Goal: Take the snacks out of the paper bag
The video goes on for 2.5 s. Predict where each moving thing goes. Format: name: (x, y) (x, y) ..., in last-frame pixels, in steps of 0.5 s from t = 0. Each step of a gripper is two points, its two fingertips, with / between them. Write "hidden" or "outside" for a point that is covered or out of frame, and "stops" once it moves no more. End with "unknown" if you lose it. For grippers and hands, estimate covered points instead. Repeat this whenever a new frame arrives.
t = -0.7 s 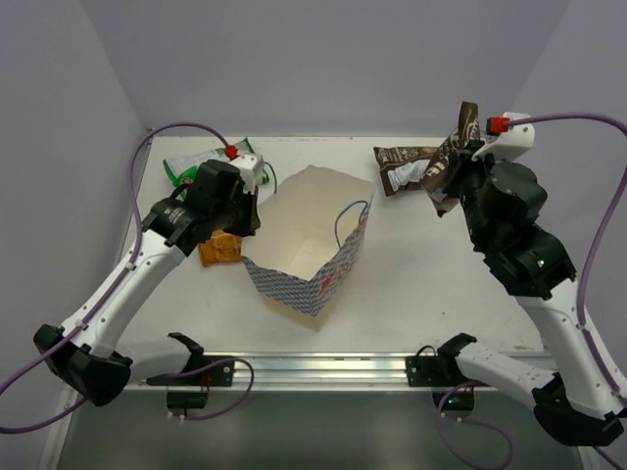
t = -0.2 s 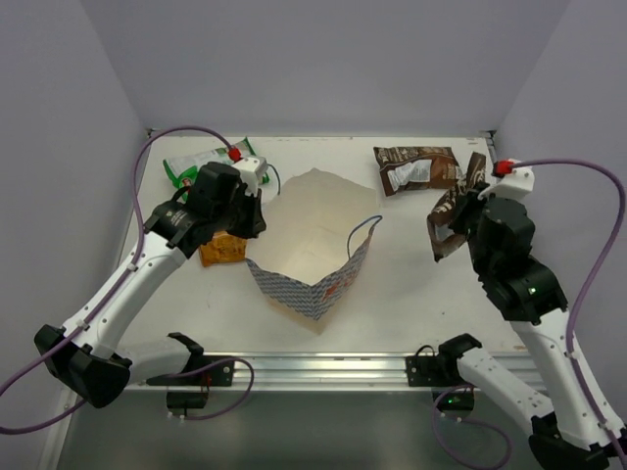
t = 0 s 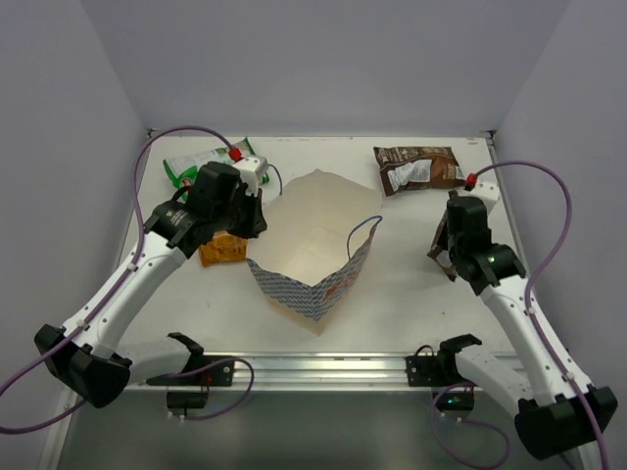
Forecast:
brown snack bag: (452, 238) (436, 239) (429, 239) stops
robot's left gripper: (266, 226)/(266, 226) (266, 223)/(270, 224) (259, 208)/(289, 216) (217, 160)/(258, 169) (96, 186)/(147, 176) (69, 207)/(120, 191)
robot's right gripper: (451, 230)/(451, 231) (408, 223)/(410, 224) (397, 194)/(427, 201) (462, 159)/(507, 166) (527, 211)/(581, 218) (527, 215)/(582, 224)

